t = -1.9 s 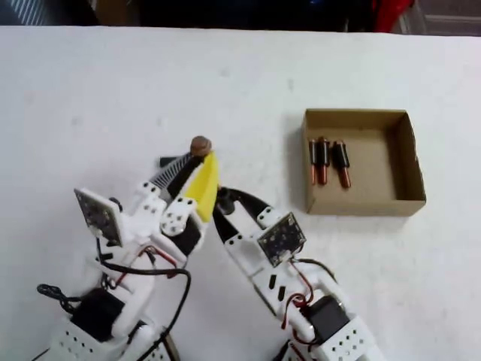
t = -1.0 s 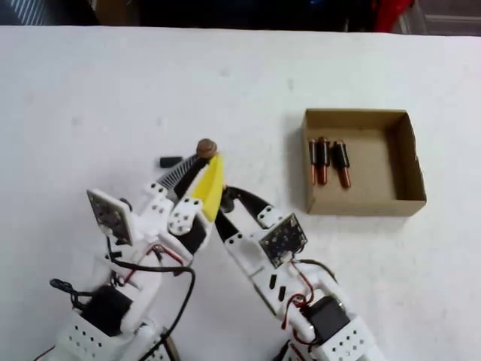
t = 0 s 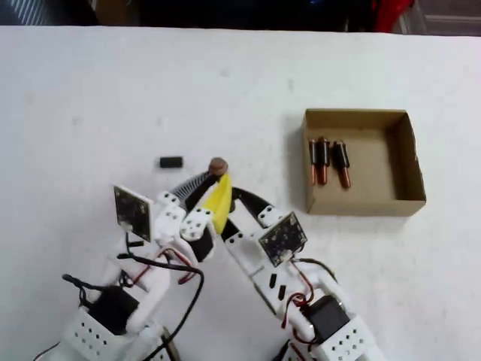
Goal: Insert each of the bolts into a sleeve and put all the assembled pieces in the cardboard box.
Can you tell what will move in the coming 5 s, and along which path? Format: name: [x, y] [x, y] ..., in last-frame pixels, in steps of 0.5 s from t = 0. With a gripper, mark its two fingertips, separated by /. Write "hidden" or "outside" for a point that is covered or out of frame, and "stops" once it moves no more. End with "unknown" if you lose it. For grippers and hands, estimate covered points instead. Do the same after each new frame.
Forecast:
copper bolt: [224, 184] [225, 193] [231, 206] [231, 207] [232, 211] [271, 202] [331, 178] [353, 159] [352, 158] stops
black sleeve: [228, 200] [228, 201] [228, 201] [229, 202] [230, 205] [270, 194] [333, 171] hidden hidden hidden [348, 150]
left gripper: [216, 173]/[228, 174] [216, 181]/[229, 181] [215, 182]/[246, 192] [191, 172]/[225, 182] [132, 158]/[138, 159] [123, 180]/[128, 181] [138, 196]/[142, 198] [140, 193]/[144, 195] [135, 192]/[139, 194] [131, 191]/[135, 192] [126, 190]/[130, 191]
right gripper: [218, 196]/[230, 188] [218, 196]/[230, 188] [219, 197]/[233, 187] [220, 198]/[235, 189] [220, 205]/[235, 196] [260, 193]/[275, 187] [325, 171]/[340, 170] [346, 152]/[362, 153] [345, 147]/[362, 149] [344, 143]/[363, 145] [343, 138]/[364, 141]

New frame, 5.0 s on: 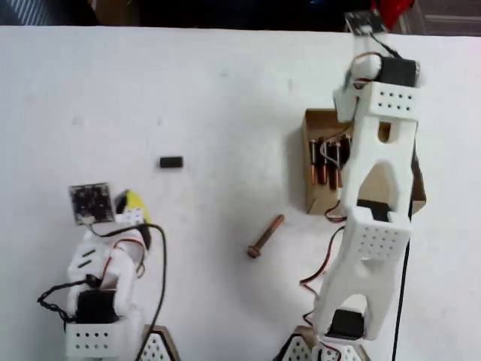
black sleeve: [171, 162] [171, 162] [171, 162] [171, 162] hidden hidden hidden hidden hidden hidden [250, 20]
left gripper: [126, 190]/[130, 191] [104, 193]/[109, 193] [85, 196]/[89, 196] [70, 202]/[74, 202] [63, 204]/[67, 204] [59, 206]/[63, 205] [59, 206]/[63, 205] [59, 206]/[63, 205] [58, 205]/[63, 204] stops
right gripper: [343, 138]/[364, 141] [287, 119]/[307, 114] [207, 141]/[224, 132] [176, 165]/[188, 150] [167, 171]/[178, 154] [168, 170]/[176, 155] [169, 168]/[176, 156] [173, 158]/[178, 147] [189, 123]/[196, 112] [216, 78]/[227, 66] [240, 39]/[254, 27]

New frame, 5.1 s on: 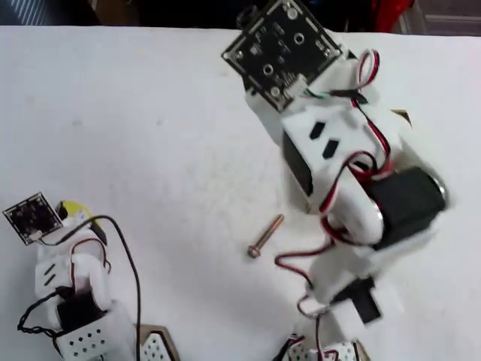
left gripper: [61, 202]/[65, 201] [60, 202]/[65, 201] [61, 202]/[65, 201] [61, 202]/[65, 201] [61, 202]/[65, 201] [61, 202]/[65, 201] [61, 202]/[65, 201] [61, 202]/[65, 201] [62, 201]/[67, 200] [66, 200]/[71, 199] [72, 199]/[76, 199]
right gripper: [244, 32]/[259, 19] [262, 116]/[276, 104] [262, 159]/[275, 149] [262, 203]/[274, 194] [285, 224]/[297, 216] [287, 232]/[298, 225] [282, 238]/[292, 230] [283, 244]/[293, 237] [283, 244]/[293, 237] [283, 241]/[293, 233] [286, 217]/[297, 209]

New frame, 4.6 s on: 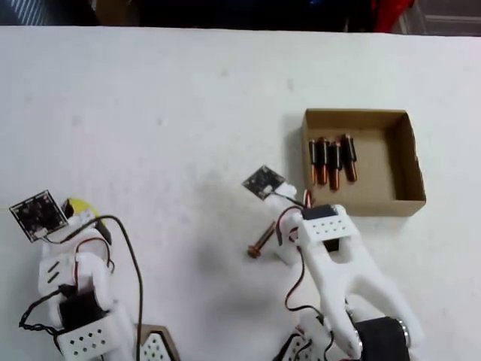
black sleeve: hidden hidden hidden hidden hidden hidden [303, 190] [308, 192] [309, 188] [329, 186] [332, 181]
left gripper: [67, 199]/[71, 199] [73, 199]/[77, 199] [78, 199]/[83, 199] [85, 199]/[90, 199] [93, 199]/[98, 199] [95, 199]/[99, 199] [95, 199]/[99, 199] [96, 199]/[101, 200] [105, 203]/[110, 205] [121, 203]/[127, 209] [155, 204]/[162, 213]
right gripper: [283, 240]/[293, 232] [287, 211]/[298, 203] [291, 181]/[302, 173] [294, 173]/[306, 165] [295, 197]/[308, 188] [293, 200]/[306, 192] [294, 193]/[309, 185] [296, 192]/[314, 184] [297, 186]/[315, 181] [318, 182]/[337, 180] [321, 177]/[340, 176]

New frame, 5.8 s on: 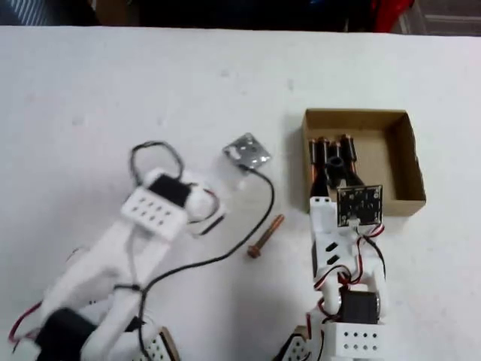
copper bolt: [266, 236] [268, 237] [270, 238] [272, 239] [272, 239] [272, 239] [271, 239] [269, 237] [265, 232] [251, 226] [214, 200]
left gripper: [210, 205]/[218, 218] [228, 211]/[237, 223] [247, 217]/[257, 227] [265, 223]/[277, 232] [263, 223]/[277, 231] [266, 227]/[283, 237] [264, 231]/[279, 242] [264, 235]/[275, 246] [260, 231]/[268, 238] [245, 225]/[253, 232] [206, 200]/[212, 210]

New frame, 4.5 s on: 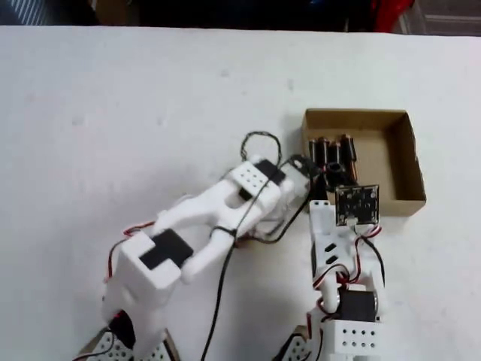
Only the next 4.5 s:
copper bolt: [251, 226] [214, 200] [178, 199] hidden [172, 205] [172, 207] stops
left gripper: [245, 225]/[253, 232] [206, 200]/[212, 210] [168, 199]/[174, 210] [155, 203]/[157, 215] [158, 201]/[158, 212] [162, 202]/[161, 213] [165, 204]/[163, 214] [161, 198]/[160, 209] [158, 191]/[157, 203] [154, 185]/[154, 198]

